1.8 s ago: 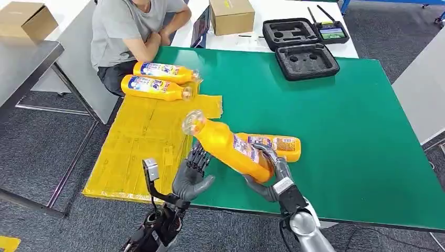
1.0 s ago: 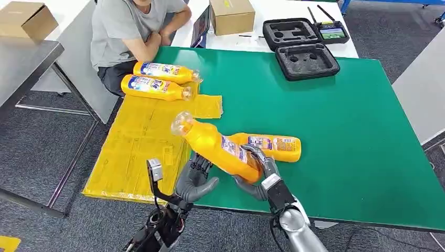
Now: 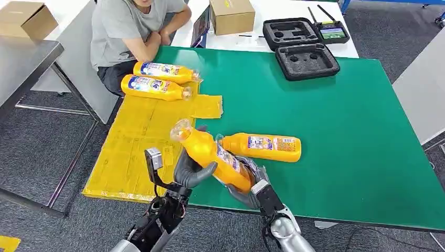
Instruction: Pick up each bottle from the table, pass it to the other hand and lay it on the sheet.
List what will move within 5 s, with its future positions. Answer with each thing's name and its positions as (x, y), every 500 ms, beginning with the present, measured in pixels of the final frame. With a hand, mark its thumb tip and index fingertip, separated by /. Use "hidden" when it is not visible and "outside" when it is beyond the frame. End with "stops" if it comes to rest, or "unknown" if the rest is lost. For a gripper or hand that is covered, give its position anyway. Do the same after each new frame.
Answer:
orange detergent bottle: (214, 157) (217, 156) (218, 155) (216, 155) (213, 152) (207, 144) (198, 131) (186, 122) (163, 129) (140, 137) (142, 142)
left robot hand: (216, 164)/(204, 128) (220, 170)/(212, 132) (222, 170)/(214, 136) (221, 166)/(211, 137) (220, 164)/(207, 135) (215, 156)/(201, 125) (204, 145)/(196, 110) (190, 138)/(189, 101) (169, 145)/(173, 113) (147, 153)/(156, 126) (146, 158)/(160, 131)
right robot hand: (227, 185)/(236, 157) (230, 185)/(238, 156) (231, 184)/(239, 156) (229, 184)/(238, 156) (231, 184)/(245, 151) (235, 184)/(257, 143) (236, 185)/(259, 144) (237, 186)/(260, 144) (235, 184)/(258, 143) stops

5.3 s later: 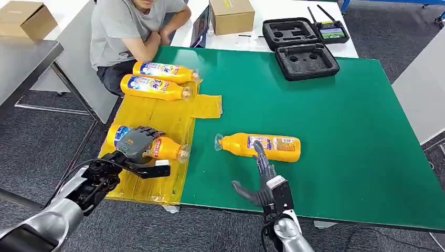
orange detergent bottle: (147, 144) (147, 144) (149, 141) (151, 139) (150, 139) (150, 139) (149, 135) (149, 127) (148, 118) (148, 110) (148, 108)
left robot hand: (149, 160)/(165, 134) (150, 160)/(165, 134) (156, 158)/(169, 128) (159, 155)/(172, 121) (159, 153)/(172, 116) (150, 157)/(155, 114) (176, 184)/(178, 135) (189, 188)/(188, 136) (195, 186)/(193, 132) (202, 184)/(197, 128) (204, 184)/(199, 127)
right robot hand: (233, 182)/(256, 141) (233, 182)/(256, 141) (230, 180)/(253, 140) (228, 180)/(250, 138) (226, 181)/(249, 138) (224, 178)/(245, 136) (244, 165)/(253, 126) (256, 162)/(261, 126) (264, 161)/(268, 129) (272, 160)/(275, 132) (273, 160)/(275, 132)
human hand on the left: (159, 34)/(155, 37) (159, 34)/(155, 37) (159, 34)/(155, 37) (159, 34)/(155, 37) (159, 34)/(155, 37) (170, 30)/(167, 39) (143, 104)/(135, 116) (142, 100)/(134, 109) (150, 70)/(144, 77) (158, 41)/(153, 44) (159, 35)/(155, 38)

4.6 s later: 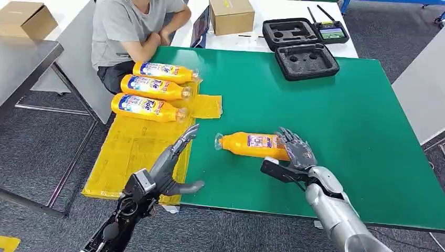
orange detergent bottle: (260, 146) (260, 146) (260, 146) (259, 147) (256, 142) (263, 133) (250, 135) (234, 144) (231, 151) (234, 152) (223, 152)
left robot hand: (203, 183)/(198, 127) (204, 184)/(200, 127) (206, 184)/(201, 128) (208, 183)/(204, 126) (200, 164)/(188, 111) (198, 152)/(188, 116) (224, 167)/(216, 131) (231, 167)/(217, 135) (231, 166)/(215, 135) (235, 169)/(218, 137) (234, 172)/(216, 143)
right robot hand: (274, 160)/(277, 132) (273, 160)/(274, 131) (273, 160)/(273, 132) (276, 159)/(276, 136) (265, 166)/(272, 139) (260, 164)/(278, 140) (247, 170)/(265, 144) (235, 177)/(250, 149) (235, 183)/(248, 154) (235, 184)/(249, 155) (226, 185)/(241, 155)

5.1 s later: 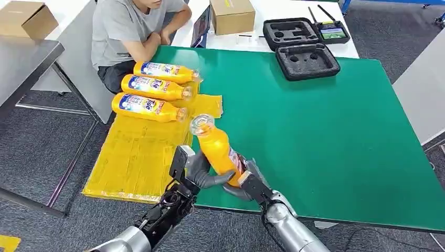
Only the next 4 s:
orange detergent bottle: (220, 152) (216, 152) (213, 149) (207, 141) (192, 122) (170, 111) (151, 116) (144, 131) (145, 140)
left robot hand: (234, 173)/(215, 144) (232, 171)/(211, 144) (229, 165)/(208, 140) (224, 156)/(201, 132) (198, 138)/(184, 111) (163, 127)/(165, 96) (142, 131)/(152, 101) (137, 143)/(151, 116) (138, 150)/(154, 127)
right robot hand: (224, 186)/(238, 155) (221, 184)/(236, 153) (221, 191)/(234, 150) (222, 195)/(233, 150) (224, 195)/(236, 152) (224, 193)/(237, 151) (222, 190)/(234, 147) stops

